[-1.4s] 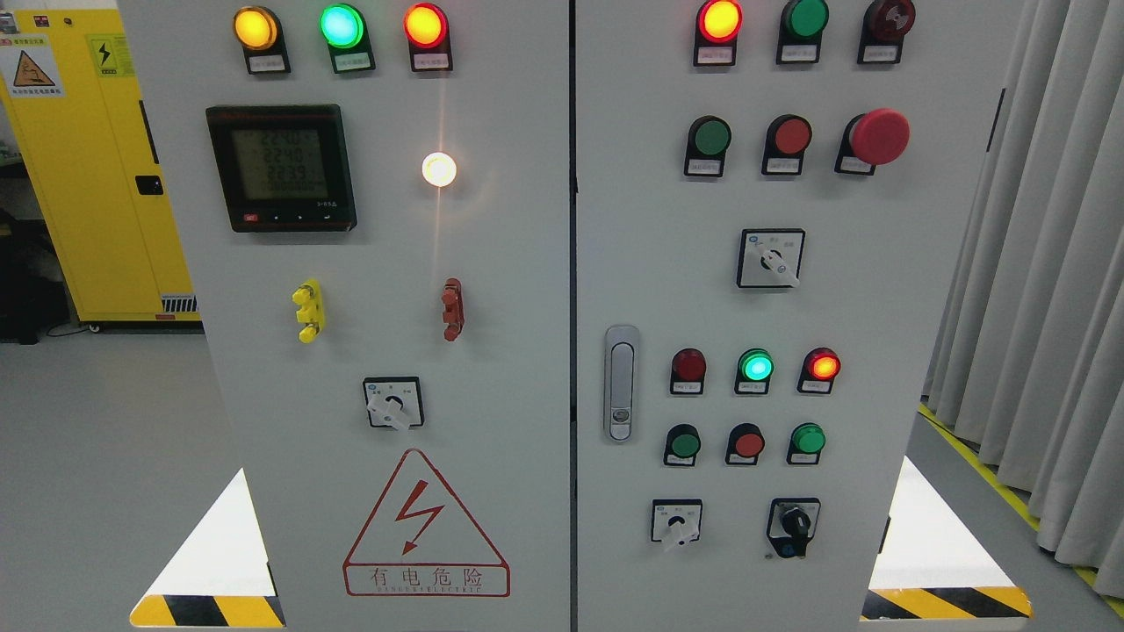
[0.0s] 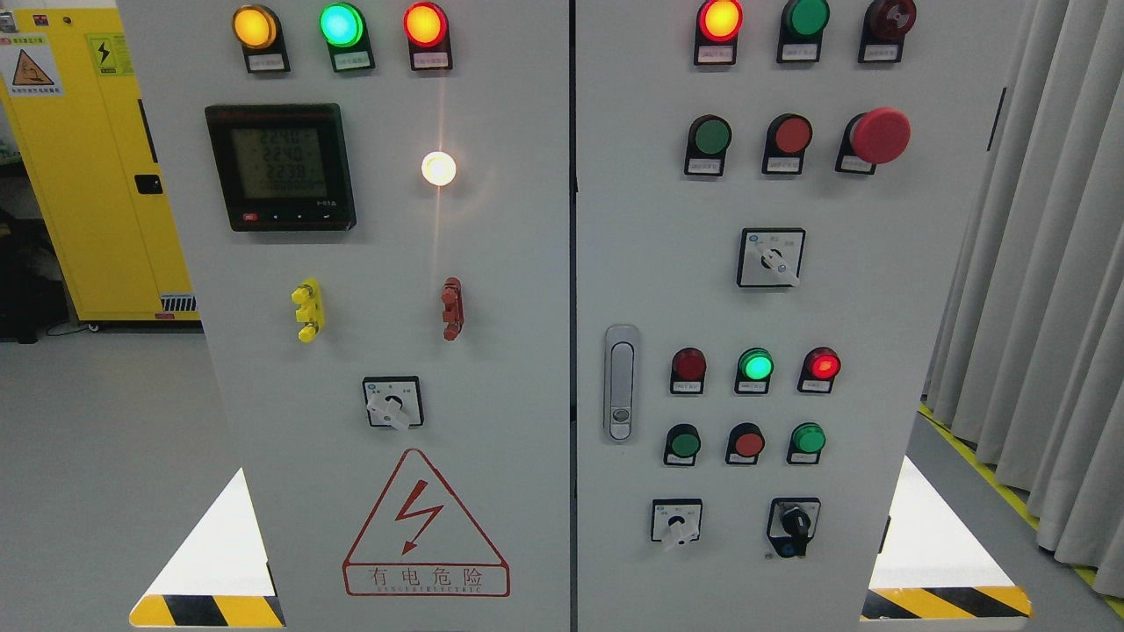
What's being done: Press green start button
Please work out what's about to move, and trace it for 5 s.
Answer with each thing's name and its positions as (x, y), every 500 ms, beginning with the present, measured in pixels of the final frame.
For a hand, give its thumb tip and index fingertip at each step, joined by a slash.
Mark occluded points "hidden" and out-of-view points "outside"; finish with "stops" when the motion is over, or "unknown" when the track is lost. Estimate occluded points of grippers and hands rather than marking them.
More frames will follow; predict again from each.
robot hand: outside outside outside outside (703, 630)/(712, 611) (692, 627)/(700, 535) (691, 603)/(695, 498) (690, 579)/(690, 462) (685, 570)/(689, 456) (681, 560)/(687, 451) (679, 556)/(686, 449)

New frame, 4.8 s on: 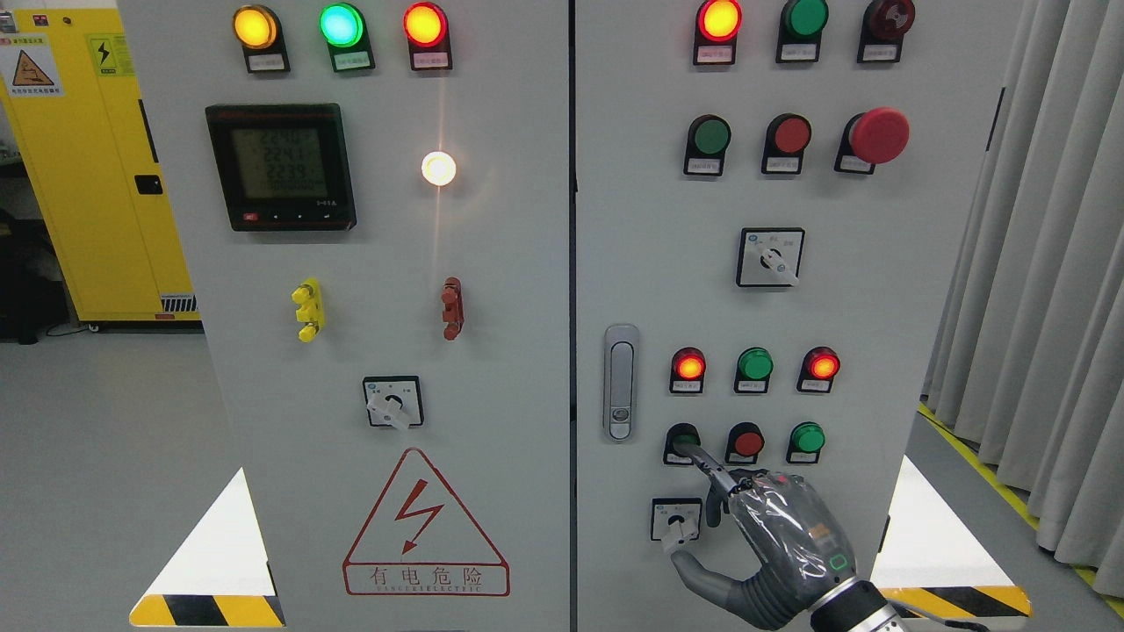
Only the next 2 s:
robot hand: (678, 555)/(687, 448) (682, 559)/(691, 452) (685, 572)/(695, 462) (680, 608)/(691, 488) (696, 611)/(702, 493)

